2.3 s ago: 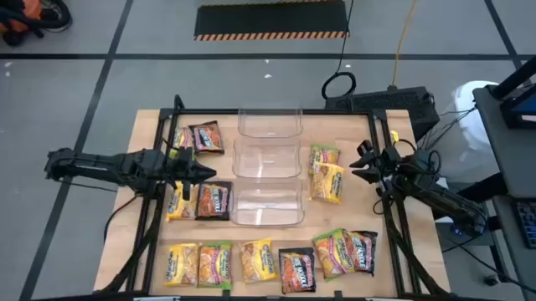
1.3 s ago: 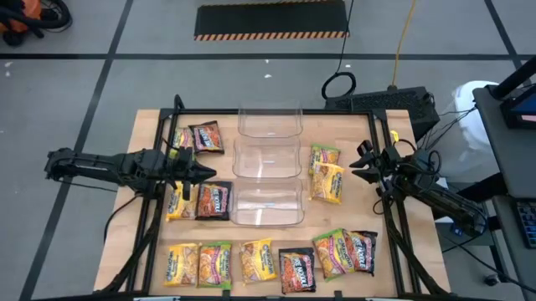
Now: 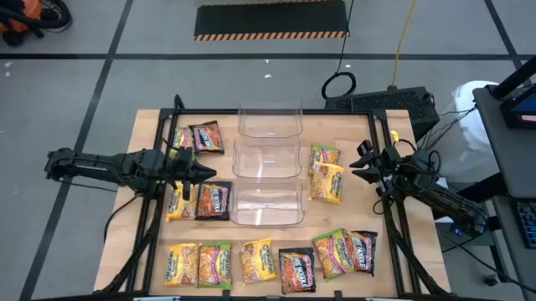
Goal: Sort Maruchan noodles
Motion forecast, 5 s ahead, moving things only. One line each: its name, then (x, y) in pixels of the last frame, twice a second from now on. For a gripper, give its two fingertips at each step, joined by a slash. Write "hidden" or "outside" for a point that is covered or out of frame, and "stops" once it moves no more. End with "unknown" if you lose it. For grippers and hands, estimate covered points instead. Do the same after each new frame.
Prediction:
robot's right gripper: (349, 171)/(347, 166) (349, 171)/(347, 166) (349, 170)/(347, 166) (351, 159)/(349, 156) (354, 158)/(352, 154) (338, 161)/(338, 157) (328, 166)/(328, 163) stops

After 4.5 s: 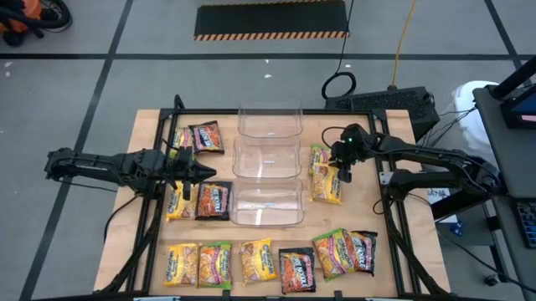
robot's left gripper: (217, 173)/(217, 174) (217, 173)/(218, 174) (217, 173)/(217, 174) (217, 173)/(218, 174) (217, 173)/(218, 174) (218, 171)/(218, 172) (216, 163)/(216, 165) (219, 163)/(218, 164) (244, 157)/(245, 158) (261, 152)/(261, 153) (264, 153)/(265, 154)

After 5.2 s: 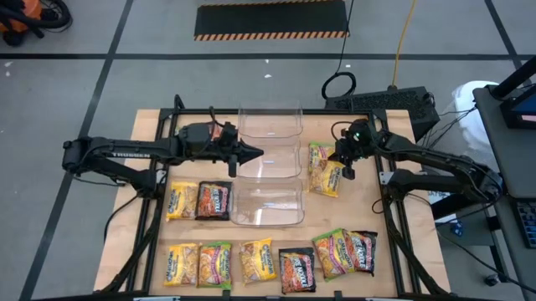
robot's left gripper: (264, 153)/(264, 154) (265, 154)/(265, 156) (273, 154)/(274, 157) (287, 148)/(288, 153) (306, 147)/(306, 152) (312, 145)/(312, 150) (312, 146)/(312, 150) (317, 158)/(317, 162) (317, 152)/(317, 156) (318, 159)/(318, 163) (326, 147)/(326, 152)

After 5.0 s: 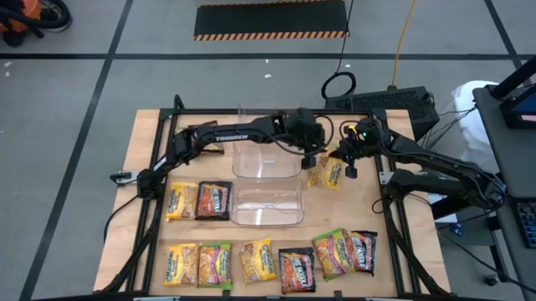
yellow noodle packet: (325, 169) (325, 169) (325, 169) (325, 169) (325, 168) (326, 167) (329, 161) (329, 161) (327, 161) (324, 159) (325, 154)
robot's left gripper: (326, 147)/(326, 152) (317, 150)/(316, 154) (318, 155)/(318, 159) (318, 154)/(318, 159) (319, 155)/(319, 156) (319, 158)/(319, 158) (319, 159)/(319, 159) (319, 159)/(319, 159) (319, 160)/(319, 160) (319, 156)/(319, 156) (320, 148)/(320, 148)
robot's right gripper: (328, 155)/(328, 155) (328, 155)/(328, 155) (328, 155)/(328, 155) (328, 155)/(328, 155) (328, 155)/(328, 155) (328, 155)/(328, 155) (328, 152)/(328, 152) (329, 153)/(329, 153) (329, 153)/(329, 153) (332, 147)/(332, 147) (337, 141)/(337, 141)

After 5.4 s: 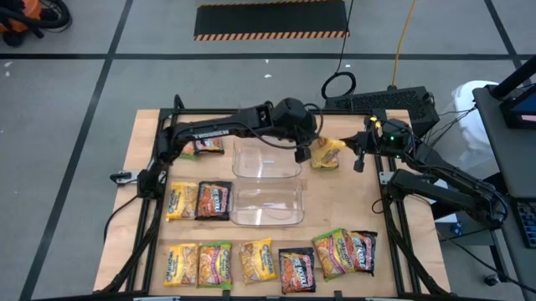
yellow noodle packet: (326, 150) (314, 141) (300, 140) (289, 164) (280, 177) (270, 191) (261, 199) (261, 199) (265, 195) (268, 191) (271, 186)
robot's left gripper: (319, 136)/(319, 136) (305, 131)/(305, 131) (290, 136)/(290, 136) (279, 159)/(279, 159) (268, 183)/(268, 183) (264, 189)/(264, 189) (251, 195)/(251, 195) (254, 198)/(254, 198) (262, 191)/(262, 191) (268, 187)/(268, 187) (267, 187)/(267, 187)
robot's right gripper: (338, 141)/(338, 141) (338, 141)/(338, 141) (338, 141)/(338, 141) (338, 141)/(338, 141) (338, 141)/(338, 141) (336, 144)/(336, 144) (336, 144)/(336, 144) (336, 144)/(336, 144) (336, 144)/(336, 144) (334, 154)/(334, 154) (333, 161)/(333, 161)

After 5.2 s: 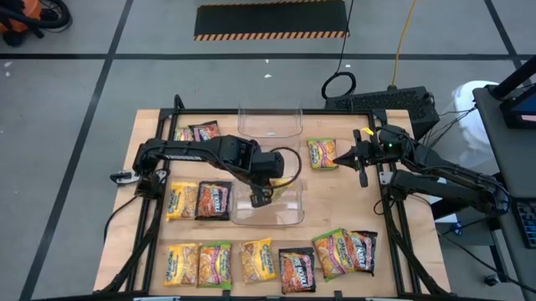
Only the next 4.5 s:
yellow noodle packet: (272, 184) (269, 185) (257, 184) (255, 190) (252, 195) (249, 196) (245, 197) stops
robot's left gripper: (266, 181)/(266, 181) (266, 180)/(266, 180) (254, 181)/(254, 181) (253, 190)/(253, 190) (250, 194)/(250, 194) (245, 199)/(245, 199) (242, 199)/(242, 199) (233, 208)/(233, 208) (232, 207)/(234, 207) (235, 192)/(237, 193)

